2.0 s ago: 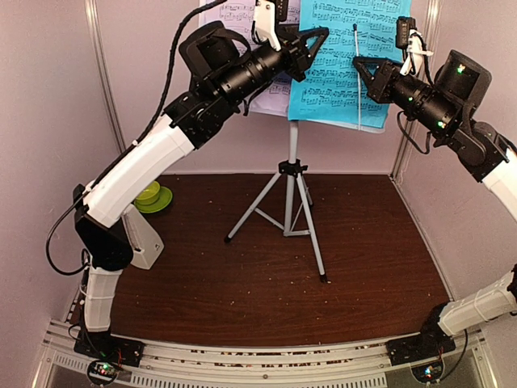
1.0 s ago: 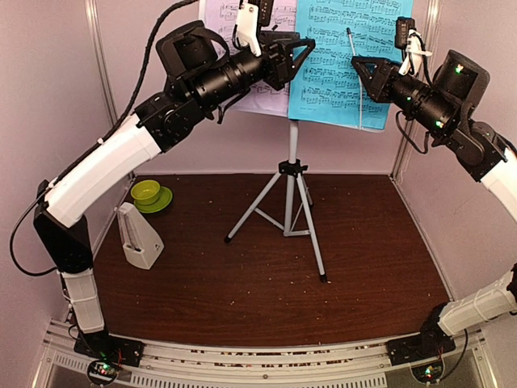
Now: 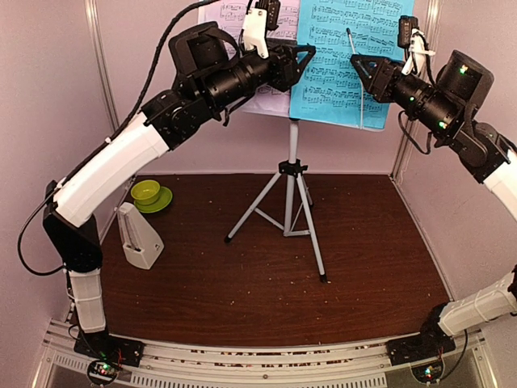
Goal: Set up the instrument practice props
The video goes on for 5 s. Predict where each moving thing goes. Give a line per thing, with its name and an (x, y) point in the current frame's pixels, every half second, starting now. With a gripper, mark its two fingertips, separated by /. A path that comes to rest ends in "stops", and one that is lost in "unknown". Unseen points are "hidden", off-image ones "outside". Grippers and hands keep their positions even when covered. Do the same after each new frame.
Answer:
white metronome: (139, 238) (139, 238) (139, 238) (139, 238) (139, 238) (139, 238) (150, 241) (182, 259) (233, 271) (257, 276) (257, 276)
clear metronome cover: (128, 230) (128, 230) (128, 230) (128, 230) (128, 230) (128, 230) (139, 234) (173, 252) (227, 266) (252, 272) (252, 272)
robot's left gripper: (298, 45)/(315, 51) (260, 35)/(280, 39) (192, 102)/(218, 104) (119, 165)/(150, 158) (107, 206)/(138, 204) (122, 213)/(150, 218) (133, 219)/(153, 223) (165, 240)/(182, 242) (222, 251)/(243, 255) (231, 249)/(267, 256) (201, 251)/(220, 254)
robot's right gripper: (353, 58)/(362, 59) (366, 46)/(385, 51) (391, 92)/(407, 96) (362, 194)/(382, 194) (351, 214)/(372, 213) (346, 213)/(368, 211) (343, 212)/(366, 210) (343, 211)/(365, 209) (342, 215)/(364, 211) stops

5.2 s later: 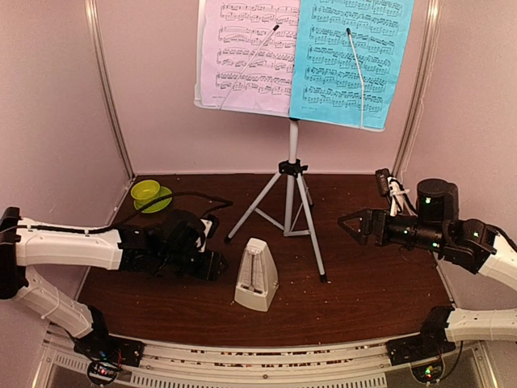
white metronome: (257, 276) (279, 280) (281, 281) (283, 282) (284, 283) (282, 285) (277, 285) (277, 285) (274, 272) (270, 272) (267, 275)
clear metronome cover: (252, 272) (283, 275) (286, 275) (289, 275) (290, 276) (292, 280) (289, 280) (289, 281) (285, 266) (278, 265) (273, 269)
robot's left gripper: (211, 262)/(227, 266) (253, 289)/(265, 297) (231, 277)/(248, 288) (215, 267)/(237, 278) (210, 266)/(232, 278) (214, 279)/(235, 302) (238, 283)/(253, 313) (248, 289)/(257, 308) (233, 274)/(250, 299) (212, 253)/(237, 271) (207, 253)/(233, 270)
robot's right gripper: (339, 222)/(360, 220) (330, 230)/(355, 229) (296, 247)/(324, 239) (264, 262)/(298, 249) (269, 263)/(293, 255) (274, 261)/(293, 254) (277, 257)/(293, 250) (275, 261)/(291, 253) (276, 248)/(294, 242) (257, 245)/(277, 239) (243, 248)/(277, 240)

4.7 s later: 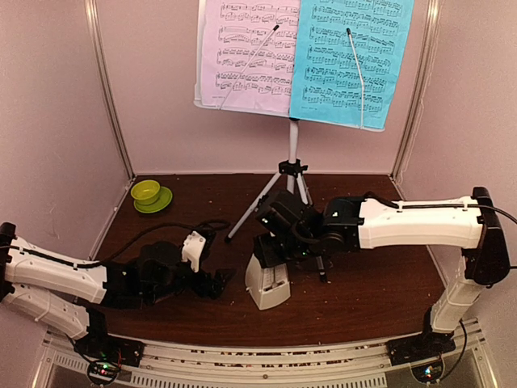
white metronome: (267, 275) (267, 275) (267, 275) (265, 276) (251, 281) (245, 284) (245, 284) (241, 267) (250, 245) (254, 241) (258, 241)
clear metronome cover: (274, 268) (271, 269) (271, 269) (270, 270) (249, 276) (238, 279) (238, 279) (234, 260) (242, 240) (246, 237) (248, 238)
robot's left gripper: (209, 252)/(235, 270) (204, 253)/(229, 269) (203, 254)/(228, 268) (207, 251)/(233, 265) (202, 228)/(229, 238) (228, 251)/(259, 267) (236, 259)/(259, 268) (231, 244)/(252, 255) (239, 212)/(263, 223) (244, 212)/(267, 225) (249, 212)/(270, 227)
robot's right gripper: (256, 251)/(278, 245) (255, 238)/(288, 231) (303, 260)/(314, 256) (287, 281)/(292, 278) (261, 302)/(265, 298) (271, 293)/(277, 288) (286, 285)/(297, 277) (288, 281)/(300, 272) (269, 265)/(286, 256) (276, 259)/(285, 255) (278, 257)/(282, 256)

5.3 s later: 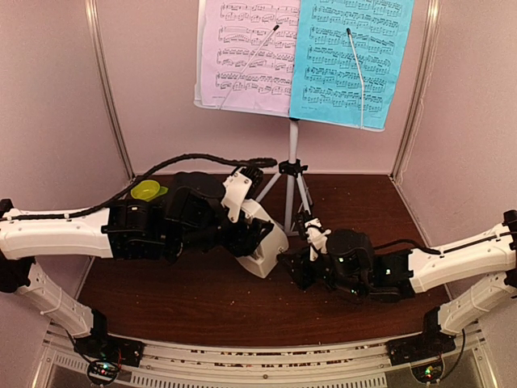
white metronome: (259, 240) (261, 240) (261, 241) (260, 241) (258, 243) (259, 252) (262, 266) stops
clear metronome cover: (250, 238) (251, 237) (251, 238) (250, 239) (248, 241) (250, 248) (254, 260) stops
robot's left gripper: (250, 212)/(271, 227) (251, 212)/(272, 226) (252, 214)/(273, 229) (251, 211)/(272, 227) (246, 214)/(267, 229) (247, 223)/(266, 237) (263, 242)/(279, 256) (256, 230)/(282, 253) (241, 241)/(261, 263) (251, 240)/(269, 259) (255, 237)/(269, 251)
robot's right gripper: (280, 257)/(286, 253) (282, 256)/(288, 253) (286, 256)/(286, 256) (283, 253)/(283, 253) (279, 253)/(279, 253) (287, 251)/(297, 251) (306, 252)/(330, 245) (314, 241)/(340, 235) (286, 224)/(312, 220) (268, 231)/(289, 232) (266, 236)/(285, 239)

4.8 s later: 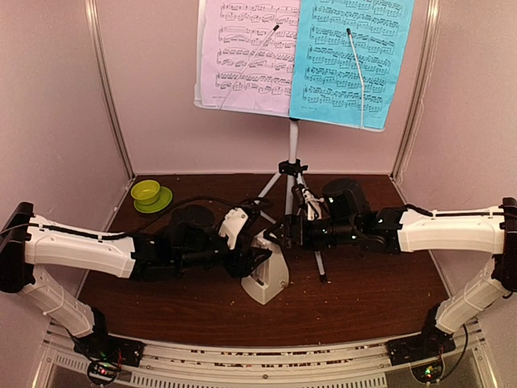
clear metronome cover: (257, 262) (257, 262) (256, 262) (253, 262) (244, 261) (211, 264) (194, 251) (190, 243) hidden hidden hidden
robot's left gripper: (255, 237)/(270, 253) (256, 238)/(266, 249) (256, 238)/(267, 249) (253, 239)/(263, 250) (241, 242)/(251, 253) (203, 241)/(215, 247) (187, 226)/(200, 229) (178, 215)/(201, 218) (203, 248)/(217, 252) (227, 260)/(237, 263) (239, 271)/(246, 275)
robot's right gripper: (265, 235)/(285, 238) (267, 235)/(283, 239) (268, 235)/(281, 238) (265, 236)/(275, 237) (264, 235)/(273, 236) (263, 235)/(273, 234) (262, 235)/(276, 234) (263, 237)/(282, 235) (291, 266)/(304, 263) (284, 273)/(293, 271) (279, 263)/(287, 262)

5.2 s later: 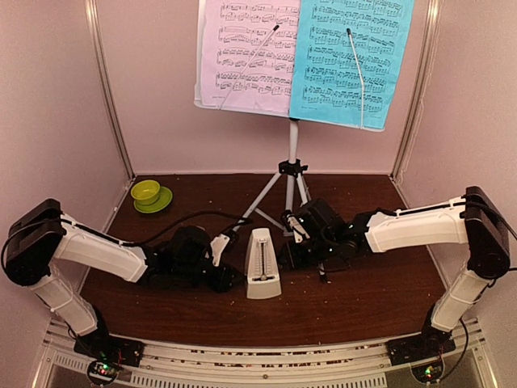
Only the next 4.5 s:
robot's left gripper: (237, 274)/(245, 278) (236, 257)/(244, 262) (244, 247)/(253, 252) (243, 252)/(251, 257) (246, 254)/(254, 259) (246, 256)/(253, 260) (245, 255)/(253, 260) (242, 250)/(252, 256) (240, 249)/(250, 255) (237, 246)/(251, 254)
robot's right gripper: (277, 261)/(286, 259) (284, 260)/(304, 254) (274, 263)/(296, 254) (261, 253)/(285, 244) (263, 248)/(283, 241) (269, 248)/(282, 243) (269, 248)/(287, 241) (268, 247)/(288, 240) (275, 246)/(291, 242) (270, 243)/(294, 236)

